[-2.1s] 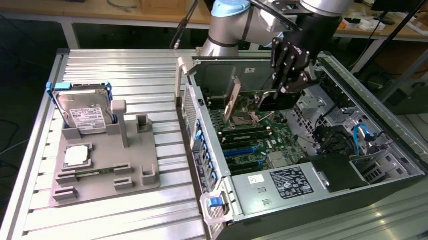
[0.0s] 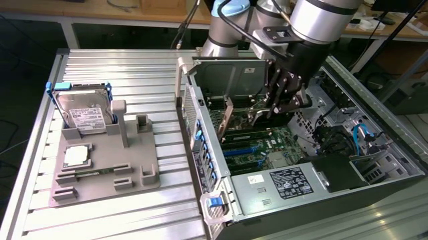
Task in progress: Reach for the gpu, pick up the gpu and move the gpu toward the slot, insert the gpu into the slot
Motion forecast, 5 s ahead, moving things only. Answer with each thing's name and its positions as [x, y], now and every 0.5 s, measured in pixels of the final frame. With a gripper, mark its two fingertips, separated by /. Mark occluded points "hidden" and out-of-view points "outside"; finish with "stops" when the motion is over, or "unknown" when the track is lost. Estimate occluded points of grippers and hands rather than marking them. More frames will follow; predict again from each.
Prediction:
graphics card: [258, 119] [257, 122] [255, 125] [253, 128] [252, 129] [251, 130] [251, 130] [250, 131] [250, 132] [248, 134] [247, 136]
gripper: [268, 110]/[271, 116] [266, 113]/[270, 119] [264, 116]/[268, 122] [262, 118]/[265, 124] [261, 120]/[264, 126] [260, 121]/[263, 127] [260, 121]/[263, 127] [260, 122]/[263, 128] [259, 124]/[262, 130] [258, 126]/[261, 132] [257, 128]/[259, 134]

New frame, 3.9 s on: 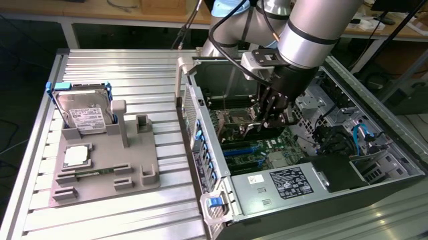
gripper: [260, 123]/[262, 129] [258, 125]/[261, 132] [257, 127]/[259, 133] [256, 128]/[258, 135] [254, 129]/[257, 135] [253, 130]/[255, 136] [253, 130]/[256, 136] [253, 131]/[256, 137] [254, 130]/[256, 137] [258, 130]/[260, 136] [258, 130]/[261, 136]

